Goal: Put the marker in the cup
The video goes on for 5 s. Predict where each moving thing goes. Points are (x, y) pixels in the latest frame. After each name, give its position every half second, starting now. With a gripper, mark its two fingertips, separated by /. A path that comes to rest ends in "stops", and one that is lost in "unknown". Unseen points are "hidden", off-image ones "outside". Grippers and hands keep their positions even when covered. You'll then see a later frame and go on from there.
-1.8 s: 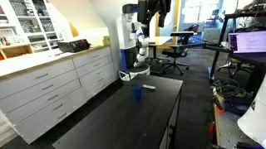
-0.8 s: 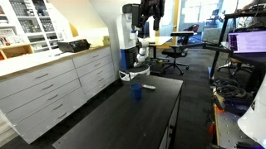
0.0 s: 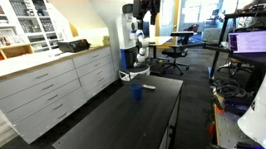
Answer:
gripper: (152, 24)/(140, 28) (153, 25)/(143, 29) (155, 25)/(146, 29) (155, 25)/(146, 29) (155, 25)/(146, 29) (153, 30)/(144, 34) (149, 37)/(141, 42) (149, 42)/(141, 47) (149, 46)/(143, 51) (148, 51)/(142, 57) (150, 55)/(144, 61)

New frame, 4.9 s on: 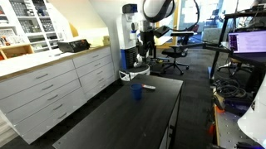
gripper: (150, 55)/(144, 61) (151, 57)/(145, 63) (151, 57)/(145, 63) (151, 58)/(145, 64) (148, 62)/(143, 67) (147, 65)/(142, 71) (145, 68)/(140, 74) (143, 71)/(139, 78) (143, 72)/(138, 78) (143, 72)/(139, 78) (144, 75)/(139, 81)

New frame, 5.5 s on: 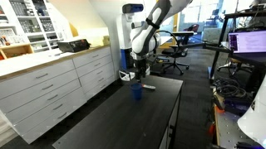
white marker with red cap: (147, 87) (147, 87) (147, 87) (147, 87) (147, 86) (146, 85) (145, 81) (142, 76) (138, 71) (136, 68) (133, 66)
gripper: (144, 77)/(140, 83) (144, 79)/(140, 84) (144, 81)/(141, 87) (143, 84)/(140, 89) (141, 84)/(140, 87) (141, 83)/(140, 85) (139, 79)/(138, 81) (137, 74)/(136, 76) (134, 69)/(133, 71) (130, 65)/(129, 67) (125, 62)/(124, 63)

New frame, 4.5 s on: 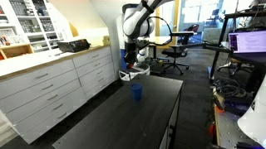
white marker with red cap: (136, 68) (133, 66) (131, 64) (129, 64) (130, 66) (130, 68) (130, 68) (131, 66) (131, 67) (129, 68) (125, 67)
gripper: (130, 65)/(129, 66) (125, 62)/(123, 63) (123, 60)/(122, 61) (124, 59)/(122, 59) (124, 59)/(122, 60) (125, 64)/(124, 64) (125, 64)/(123, 64) (126, 60)/(125, 60) (125, 61)/(124, 61) (123, 62)/(122, 62) (120, 62)/(119, 62)

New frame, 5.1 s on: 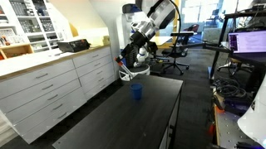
white marker with red cap: (124, 67) (119, 64) (121, 61) (123, 59) (125, 58) (127, 60) (129, 63) (131, 66) (132, 72) (130, 77) (128, 80)
gripper: (118, 62)/(118, 62) (113, 59)/(112, 58) (115, 55)/(115, 55) (117, 54)/(117, 53) (119, 52)/(119, 51) (121, 53)/(122, 53) (124, 58)/(125, 58) (126, 60)/(127, 59) (127, 67)/(128, 67) (126, 72)/(127, 72) (123, 75)/(124, 75)

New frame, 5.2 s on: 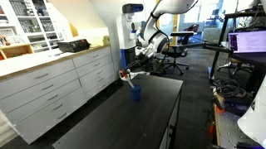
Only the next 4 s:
white marker with red cap: (128, 80) (131, 77) (132, 78) (131, 86) (130, 89) stops
gripper: (123, 75)/(125, 74) (127, 72)/(128, 71) (128, 73)/(129, 73) (127, 76)/(130, 76) (126, 76)/(132, 76) (125, 73)/(131, 72) (123, 69)/(130, 68) stops

